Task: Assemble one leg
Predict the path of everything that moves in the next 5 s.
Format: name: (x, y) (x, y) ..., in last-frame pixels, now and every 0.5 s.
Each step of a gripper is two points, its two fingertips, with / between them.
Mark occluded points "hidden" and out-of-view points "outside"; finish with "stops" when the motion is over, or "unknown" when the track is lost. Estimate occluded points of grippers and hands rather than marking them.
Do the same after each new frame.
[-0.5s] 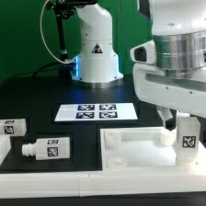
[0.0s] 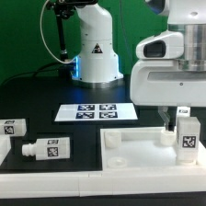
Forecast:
gripper: (176, 131)/outside (184, 131)/outside (184, 131)/(198, 137) (185, 131)/(194, 138) (171, 130)/outside (169, 135)/outside (180, 134)/(199, 134) (180, 133)/(196, 138) (179, 132)/(189, 140) (175, 125)/outside (170, 134)/outside

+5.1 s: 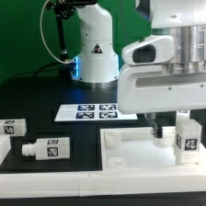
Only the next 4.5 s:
gripper: (163, 137)/(204, 134) (174, 137)/(194, 136) (176, 135)/(192, 139) (184, 133)/(187, 140) (180, 130)/(194, 143) (171, 134)/outside (174, 137)/outside (182, 136)/(199, 139) (188, 135)/(196, 142) (192, 136)/(194, 143)

